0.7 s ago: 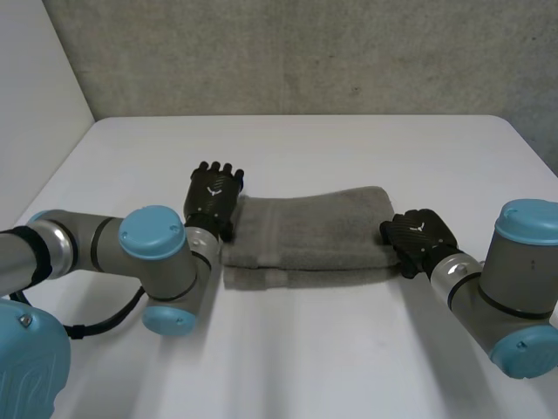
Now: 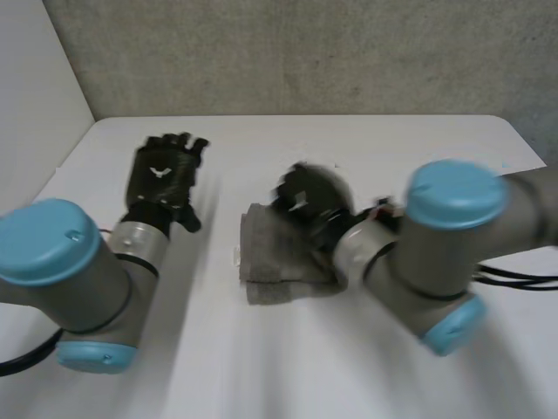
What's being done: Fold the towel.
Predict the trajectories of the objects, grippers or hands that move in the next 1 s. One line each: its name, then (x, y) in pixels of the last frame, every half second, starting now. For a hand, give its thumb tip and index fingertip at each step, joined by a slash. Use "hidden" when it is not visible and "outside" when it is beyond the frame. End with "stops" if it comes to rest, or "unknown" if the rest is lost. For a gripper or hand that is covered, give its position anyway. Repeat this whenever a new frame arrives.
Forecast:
gray towel: (295, 237) (287, 247) (294, 251)
left hand: (197, 229)/(207, 142) (203, 225)/(212, 138) (265, 273)/(280, 200)
right hand: (288, 216)/(274, 197) (252, 258)/(235, 230) (328, 276)/(304, 210)

